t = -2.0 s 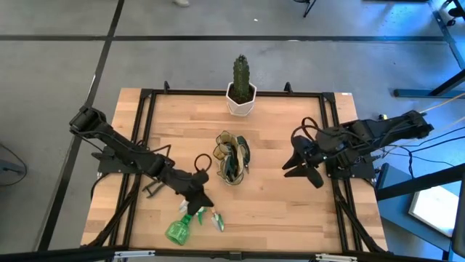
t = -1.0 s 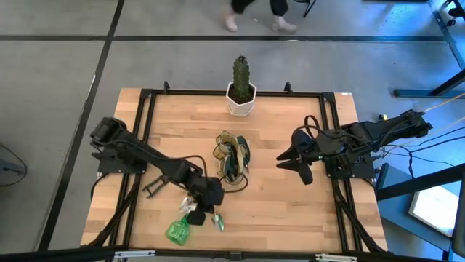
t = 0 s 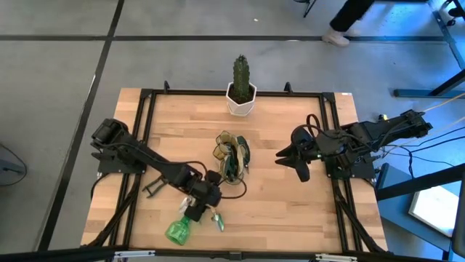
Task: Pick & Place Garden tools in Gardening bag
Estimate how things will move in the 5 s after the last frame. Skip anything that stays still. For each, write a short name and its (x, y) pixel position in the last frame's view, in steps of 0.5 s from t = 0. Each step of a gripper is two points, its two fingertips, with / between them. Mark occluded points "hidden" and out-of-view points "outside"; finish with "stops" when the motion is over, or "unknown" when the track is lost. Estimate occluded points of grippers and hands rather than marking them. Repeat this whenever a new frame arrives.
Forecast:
wide trowel with wooden handle: (214, 213) (214, 213) (214, 213) (213, 212) (213, 212) (216, 207) (223, 184) (244, 161) (250, 151) (243, 156) (235, 159)
robot's left gripper: (216, 197)/(210, 207) (217, 199)/(211, 209) (217, 203)/(210, 212) (212, 202)/(205, 211) (211, 202)/(206, 211) (208, 205)/(207, 208) (218, 185)/(219, 188) (239, 164)/(240, 166) (257, 158)/(259, 159) (246, 165)/(248, 166) (233, 170)/(235, 171)
robot's right gripper: (275, 162)/(276, 156) (275, 162)/(276, 156) (272, 164)/(273, 158) (271, 166)/(272, 159) (271, 166)/(272, 159) (271, 165)/(272, 159) (271, 165)/(272, 159) (269, 169)/(270, 163) (273, 189)/(272, 185) (262, 178)/(262, 176) (249, 179)/(249, 178)

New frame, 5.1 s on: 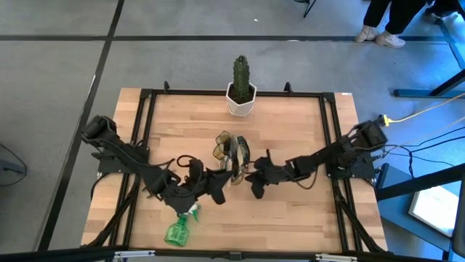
wide trowel with wooden handle: (233, 159) (223, 169) (210, 170) (213, 164) (228, 155) (248, 157) (247, 146) (248, 134) (251, 134) stops
robot's left gripper: (232, 170)/(233, 171) (224, 180)/(225, 181) (208, 179)/(210, 181) (211, 173)/(212, 175) (231, 160)/(233, 162) (251, 163)/(253, 165) (245, 151)/(248, 152) (249, 141)/(252, 142) stops
robot's right gripper: (246, 179)/(246, 179) (227, 185)/(227, 185) (220, 190)/(220, 190) (242, 176)/(242, 175) (260, 175)/(262, 164) (280, 184)/(275, 173) (268, 154)/(267, 146) (255, 146)/(255, 138) (248, 140)/(249, 133) (246, 139)/(247, 132) (247, 139)/(247, 136)

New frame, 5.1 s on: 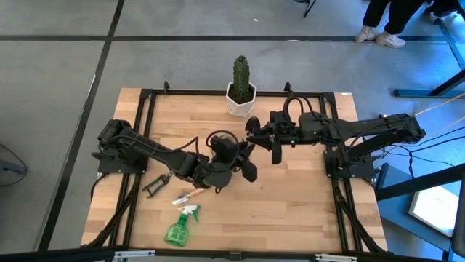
wide trowel with wooden handle: (253, 138) (262, 157) (266, 163) (265, 162) (264, 162) (256, 168) (244, 176) (236, 175) (230, 170) (223, 170) (222, 172)
robot's left gripper: (252, 140)/(254, 142) (235, 151)/(241, 158) (255, 149)/(260, 158) (262, 146)/(267, 154) (267, 152)/(268, 154) (261, 155)/(261, 155) (242, 165)/(242, 165) (241, 170)/(241, 170) (231, 164)/(231, 164) (227, 166)/(227, 166) (226, 166)/(226, 166)
robot's right gripper: (247, 141)/(247, 138) (258, 160)/(257, 157) (263, 167)/(260, 165) (261, 167)/(258, 165) (261, 168)/(258, 166) (260, 167)/(256, 163) (262, 165)/(259, 157) (256, 170)/(251, 162) (244, 167)/(241, 158) (236, 161)/(232, 153) (236, 157)/(234, 152)

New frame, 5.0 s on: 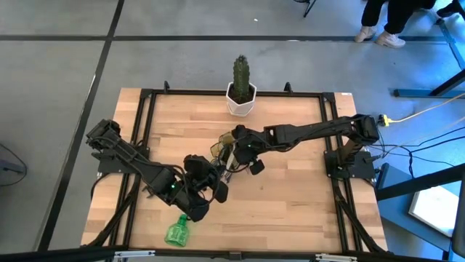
khaki gardening bag: (226, 159) (226, 158) (226, 160) (227, 166) (229, 171) (232, 177) (233, 178) (236, 180) (238, 180) (236, 179) (235, 179)
robot's right gripper: (236, 157)/(234, 152) (234, 152)/(233, 150) (241, 150)/(241, 150) (240, 165)/(240, 165) (241, 166)/(241, 166) (244, 173)/(244, 173) (246, 174)/(246, 174) (251, 190)/(247, 182) (244, 193)/(239, 185) (241, 186)/(237, 179) (240, 187)/(237, 180)

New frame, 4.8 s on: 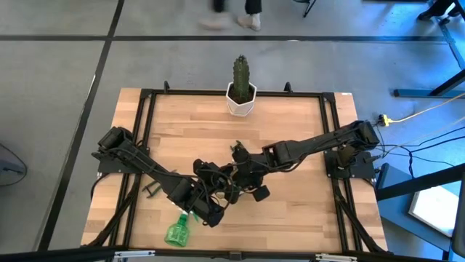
robot's left gripper: (232, 167)/(232, 167) (232, 167)/(232, 167) (231, 165)/(231, 165) (233, 166)/(233, 166) (232, 164)/(232, 164) (231, 165)/(231, 165) (232, 171)/(232, 171) (232, 173)/(232, 174) (227, 176)/(232, 179) (228, 166)/(234, 168) (230, 174)/(230, 174)

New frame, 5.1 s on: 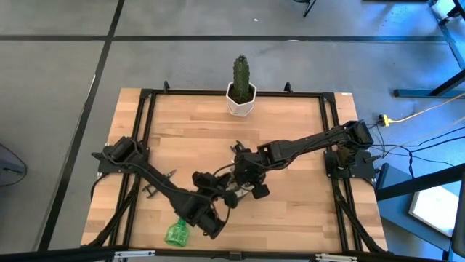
wide trowel with wooden handle: (227, 183) (230, 184) (235, 184) (237, 185) (238, 184) (238, 183) (239, 182) (239, 184) (240, 184) hidden hidden
robot's left gripper: (229, 175)/(229, 175) (235, 177)/(235, 177) (240, 180)/(240, 180) (242, 184)/(242, 184) (243, 184)/(243, 184) (244, 184)/(244, 184) (246, 184)/(246, 184) (245, 184)/(251, 189) (243, 180)/(253, 187) (245, 178)/(255, 186) (243, 174)/(254, 182)
robot's right gripper: (243, 180)/(243, 180) (243, 179)/(243, 179) (244, 177)/(244, 177) (244, 177)/(244, 177) (244, 176)/(244, 176) (244, 176)/(244, 176) (244, 176)/(244, 176) (243, 175)/(243, 175) (243, 176)/(243, 176) (248, 181)/(245, 174) (252, 183)/(245, 169)

